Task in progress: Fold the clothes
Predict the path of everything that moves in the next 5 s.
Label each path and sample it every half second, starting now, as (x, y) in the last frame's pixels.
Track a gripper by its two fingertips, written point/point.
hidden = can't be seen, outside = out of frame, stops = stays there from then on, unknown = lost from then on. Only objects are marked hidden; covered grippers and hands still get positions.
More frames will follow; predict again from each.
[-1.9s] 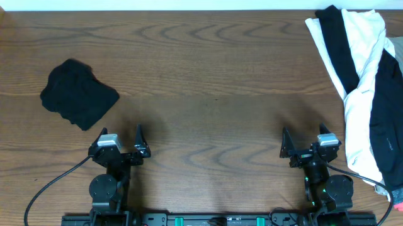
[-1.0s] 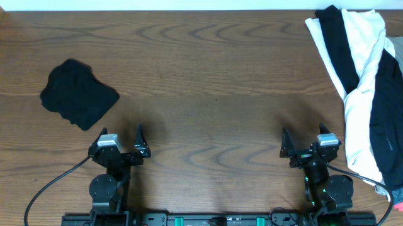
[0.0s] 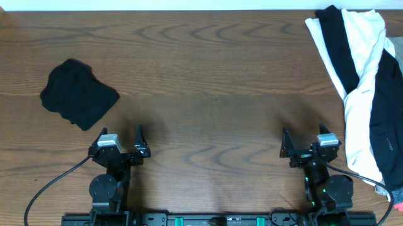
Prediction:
white T-shirt with robot print: (363, 94) (363, 94) (363, 94) (363, 94) (364, 91) (364, 85) (364, 80) (355, 80) (341, 82) (321, 80) (293, 89)
robot's left gripper: (108, 129)/(139, 126) (111, 129)/(142, 126) (108, 124)/(140, 119) (109, 122)/(141, 115) stops
robot's right gripper: (285, 128)/(318, 124) (287, 128)/(320, 126) (300, 117)/(337, 118) (304, 107)/(339, 114) (371, 134)/(388, 154) (362, 145)/(363, 146) (377, 104)/(377, 104) (354, 87)/(354, 87) (349, 87)/(349, 87) (303, 91)/(303, 91) (229, 87)/(229, 87)

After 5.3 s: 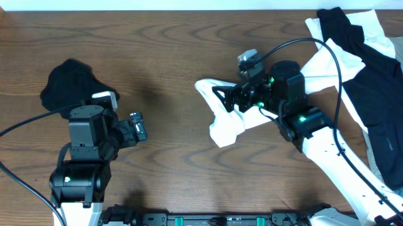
white T-shirt with robot print: (276, 94) (276, 94) (261, 98) (246, 102) (230, 105) (217, 104) (217, 104) (213, 104) (204, 107) (195, 109) (196, 116)
robot's left gripper: (108, 121)/(141, 115) (136, 112)/(166, 111) (199, 111)/(225, 117) (218, 120)/(220, 121) (151, 107)/(156, 106) (145, 103)/(169, 97) (164, 106)/(170, 105) (168, 91)/(169, 91) (149, 93)/(150, 93) (131, 48)/(131, 48) (119, 43)/(120, 43)
robot's right gripper: (214, 87)/(237, 73) (268, 101)/(297, 102) (274, 109)/(303, 112) (275, 109)/(303, 113) (276, 111)/(305, 115) (277, 112)/(305, 116) (277, 113)/(305, 117) (277, 113)/(305, 117) (271, 117)/(298, 119) (251, 128)/(276, 124) (241, 128)/(264, 120)

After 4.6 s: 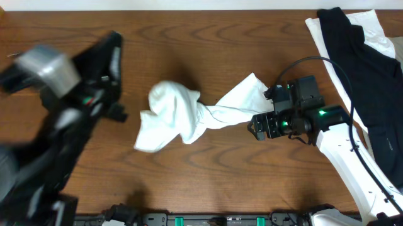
white T-shirt with robot print: (195, 113) (196, 116) (196, 119) (196, 119) (196, 119) (194, 115) (156, 82) (133, 119) (136, 110) (137, 103) (137, 98)
robot's left gripper: (109, 37)/(110, 37) (140, 53)/(141, 53) (154, 123)/(178, 120) (153, 123)/(176, 119) (165, 118)/(175, 116) (169, 99)/(169, 99) (118, 58)/(119, 58) (123, 41)/(124, 42) (123, 41)/(124, 41) (89, 49)/(90, 49) (107, 24)/(108, 24)
robot's right gripper: (248, 127)/(273, 121) (241, 128)/(265, 120) (242, 129)/(267, 121) (243, 130)/(269, 122) (244, 130)/(270, 122) (246, 128)/(270, 121) (236, 124)/(261, 113) (204, 149)/(220, 127) (209, 127)/(217, 123) (234, 96)/(255, 94) (192, 150)/(204, 132)

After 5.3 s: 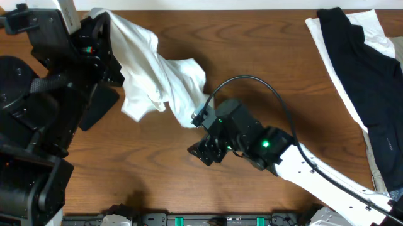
white T-shirt with robot print: (154, 73) (150, 78) (137, 84) (136, 80) (135, 75) (140, 74) (147, 74) (154, 74) (155, 73) (155, 71) (157, 69)
robot's left gripper: (102, 18)/(103, 18) (97, 6)/(99, 6) outside outside outside outside outside outside outside outside outside
robot's right gripper: (189, 149)/(204, 130) (182, 136)/(197, 120) (172, 152)/(186, 134) (177, 131)/(194, 119) (169, 129)/(186, 119) (160, 134)/(177, 124) (169, 120)/(187, 114) (187, 111)/(188, 111) (185, 116)/(194, 114) (171, 115)/(187, 111) (186, 104)/(186, 104)

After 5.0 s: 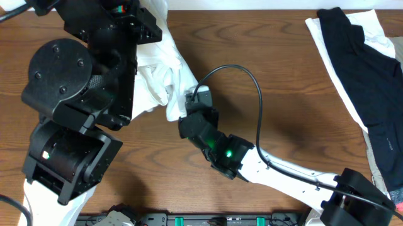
white T-shirt with robot print: (157, 69) (158, 69) (160, 70) (161, 70) (161, 71) (168, 74) (201, 88) (204, 89) (204, 99) (209, 105) (219, 98)
robot's left gripper: outside outside outside outside outside outside (122, 2)/(123, 2) (88, 31)/(89, 31) (87, 41)/(88, 41) (78, 59)/(79, 59) (144, 6)/(145, 6)
robot's right gripper: (187, 103)/(187, 103) (179, 110)/(193, 106) (173, 109)/(191, 105) (170, 108)/(191, 105) (185, 97)/(194, 96) (206, 107)/(206, 107) (286, 89)/(286, 89) (323, 95)/(323, 95) (333, 99)/(333, 99) (344, 101)/(344, 101) (311, 64)/(311, 64)

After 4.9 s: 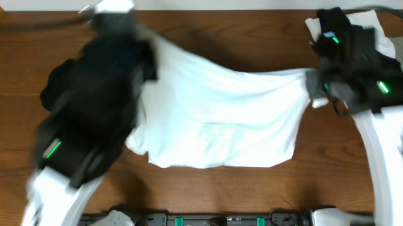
white T-shirt with robot print: (215, 110) (234, 51) (243, 49) (243, 98) (238, 102) stops
robot's left gripper: (130, 24)/(131, 24) outside (164, 69)/(165, 69) (175, 115)/(176, 115) (166, 123)/(188, 128) (150, 133)/(174, 133) (143, 143)/(163, 137) (151, 159)/(167, 151) (162, 155)/(171, 149) (167, 152)/(167, 152) (191, 117)/(191, 117)
robot's right gripper: (316, 74)/(316, 74) (347, 15)/(347, 15) (327, 95)/(328, 95) (320, 121)/(327, 121) stops

